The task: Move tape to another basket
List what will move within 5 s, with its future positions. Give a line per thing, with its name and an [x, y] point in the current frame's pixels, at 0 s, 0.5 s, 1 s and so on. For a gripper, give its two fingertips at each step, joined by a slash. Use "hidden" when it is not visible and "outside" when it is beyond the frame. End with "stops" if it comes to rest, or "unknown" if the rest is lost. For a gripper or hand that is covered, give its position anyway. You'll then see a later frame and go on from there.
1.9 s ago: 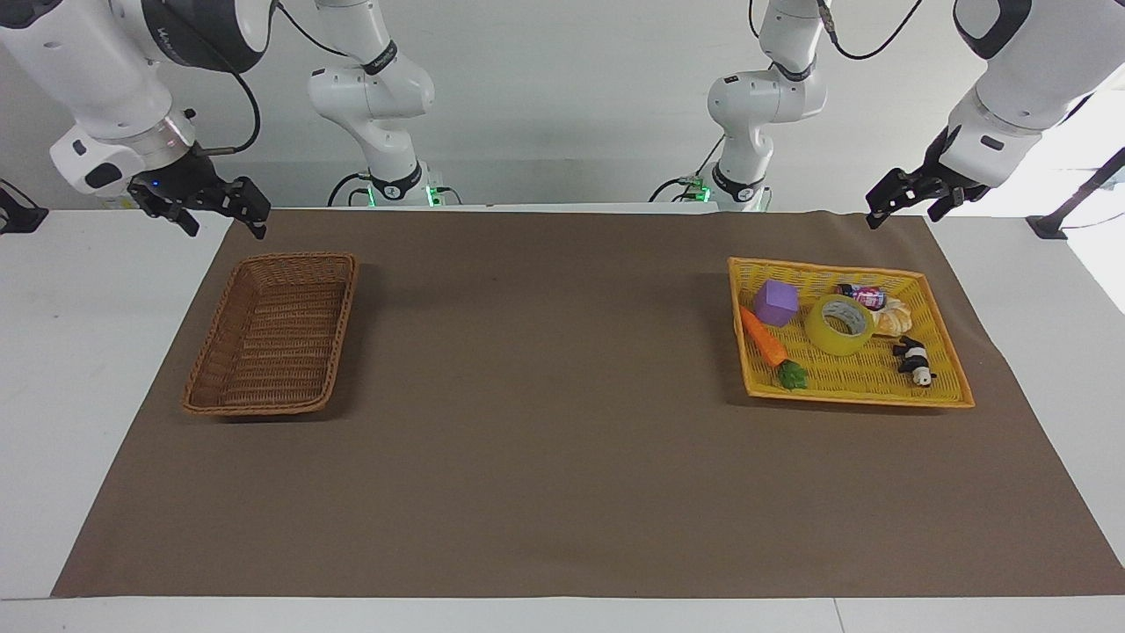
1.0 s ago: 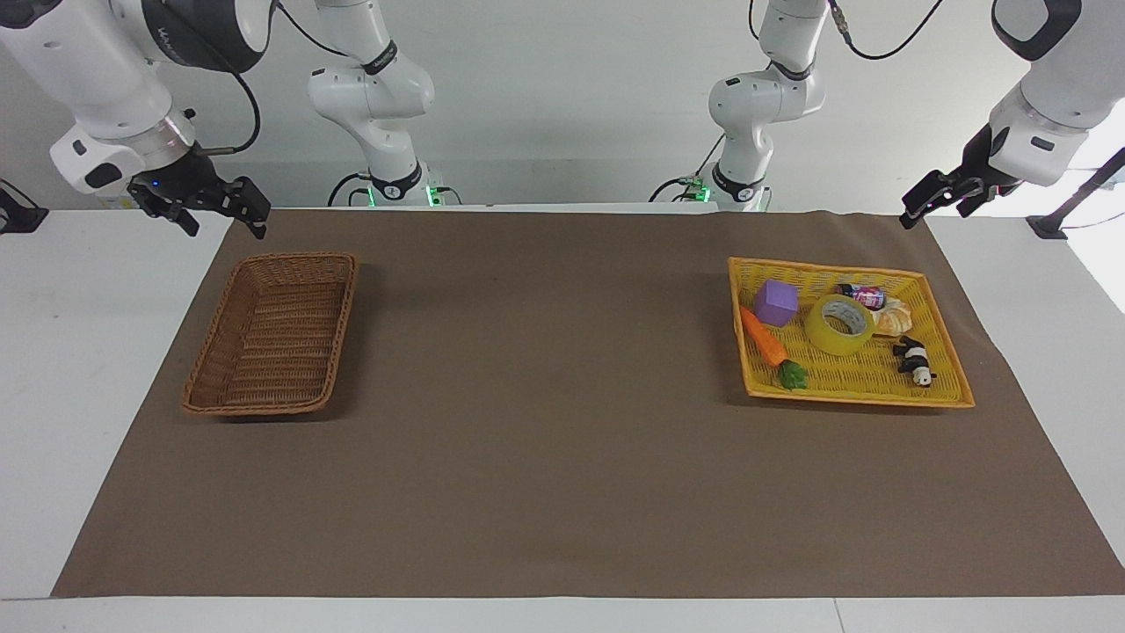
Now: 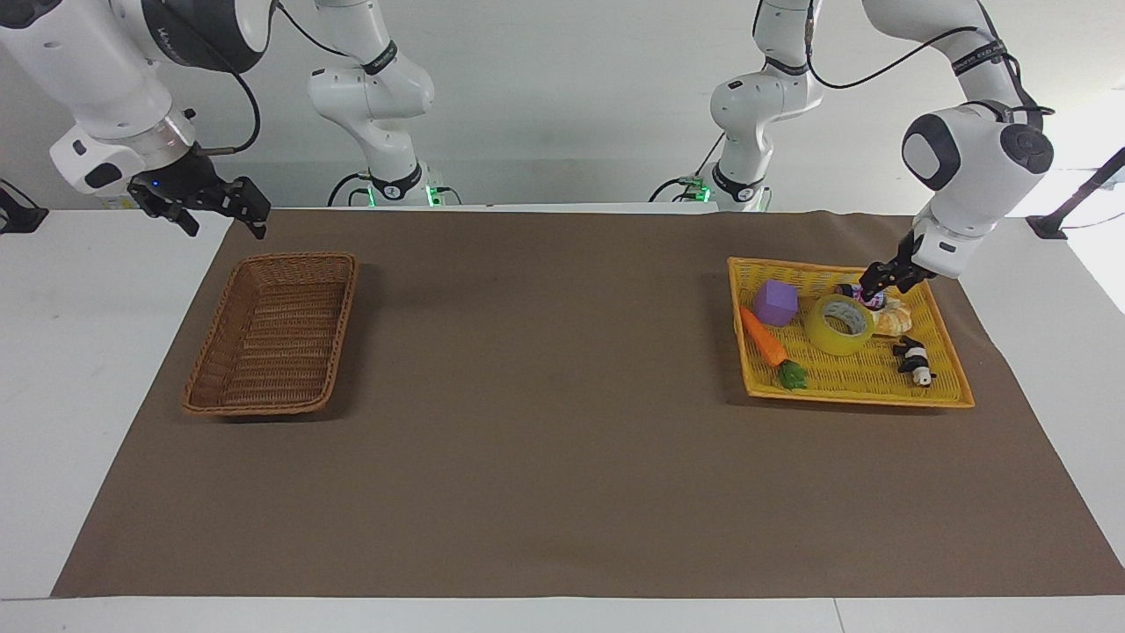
yellow tape roll: [840, 324] [840, 324] [840, 324] [833, 321] [839, 309] [715, 293] [645, 284] [636, 282] stops
robot's left gripper: [866, 298]/[900, 290] [854, 311]/[879, 305] [842, 315]/[864, 310] [845, 317]/[854, 315] [870, 308]/[881, 306] [733, 297]/[744, 295] [653, 284]/[664, 283] stops
robot's right gripper: [197, 231]/[259, 234] [197, 231]/[259, 234] [197, 231]/[259, 234] [197, 231]/[259, 234] [197, 231]/[259, 234] [197, 231]/[259, 234] [197, 231]/[259, 234] [256, 244]/[314, 228] [422, 280]/[454, 251] [548, 301]/[574, 273] [569, 299]/[596, 274]

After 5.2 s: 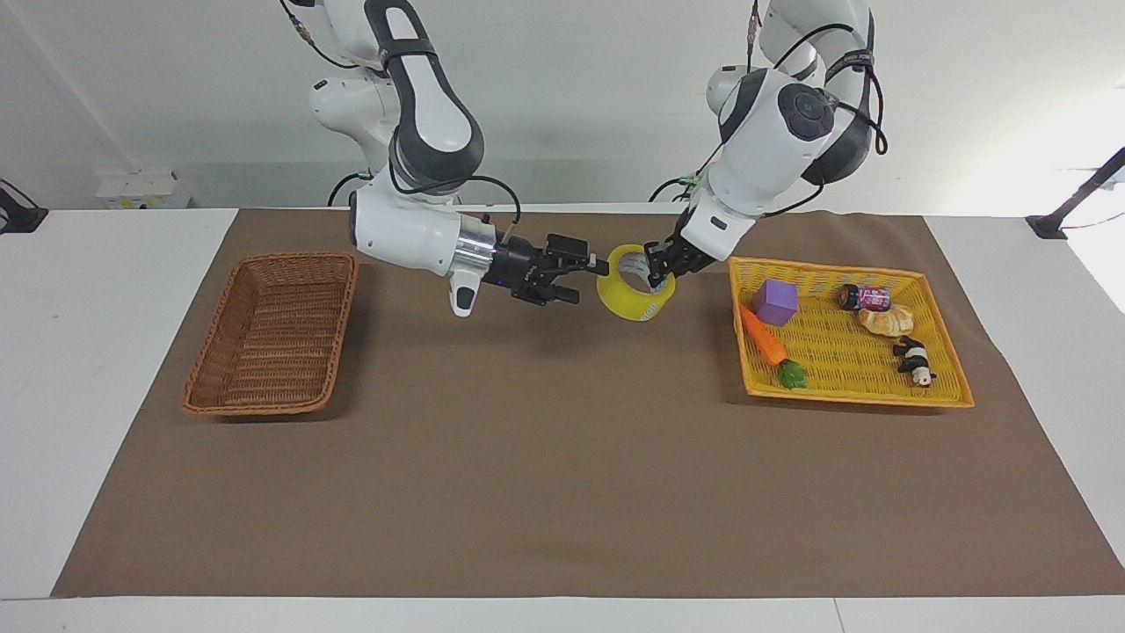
yellow tape roll: [635, 281] [635, 281] [635, 283] [635, 284] [629, 289] [493, 313] [362, 314] [283, 309] [289, 323] [284, 323] [272, 330]
robot's left gripper: [652, 285]/[663, 284] [652, 285]/[663, 284] [654, 286]/[665, 285] [652, 286]/[666, 285] [712, 281]/[760, 272] [864, 281]/[913, 275] [883, 277]/[931, 270] [912, 234]/[965, 223] [900, 238]/[958, 229] [898, 240]/[956, 231] [887, 250]/[945, 242]
robot's right gripper: [580, 296]/[608, 270] [594, 294]/[623, 267] [605, 290]/[623, 274] [606, 290]/[623, 274] [603, 292]/[619, 277] [475, 316]/[489, 302] [303, 312]/[316, 301] [256, 304]/[268, 295] [266, 320]/[278, 311] [252, 321]/[275, 305] [208, 316]/[243, 295]

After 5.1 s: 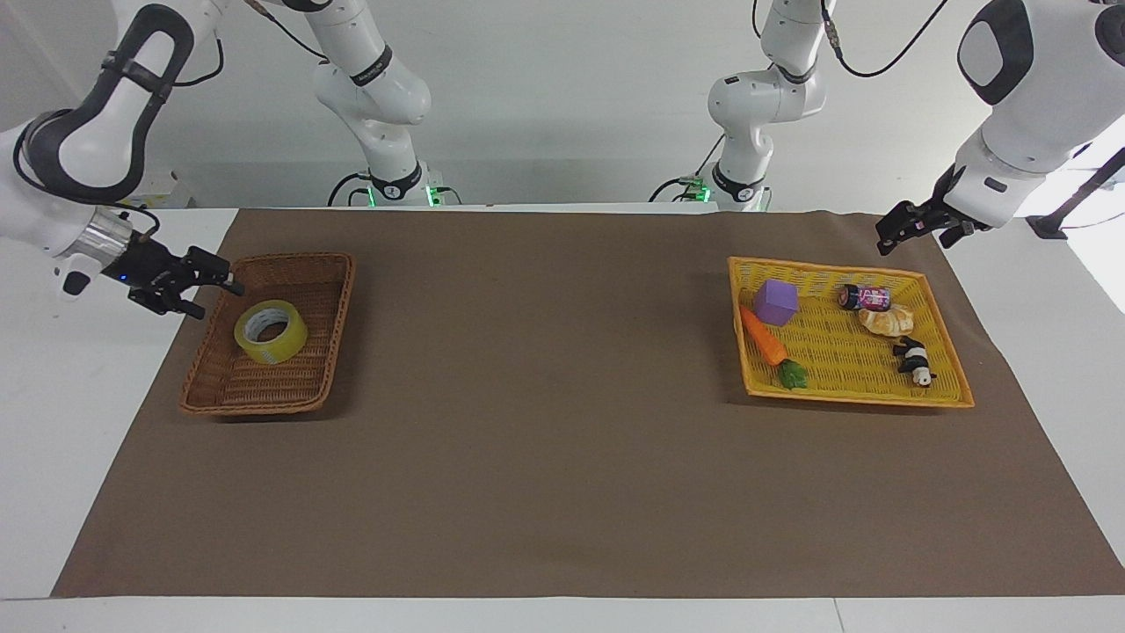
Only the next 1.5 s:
robot's right gripper: [204, 313]/[242, 291] [202, 272]/[262, 258] [197, 251]/[261, 245] [201, 239]/[264, 236]

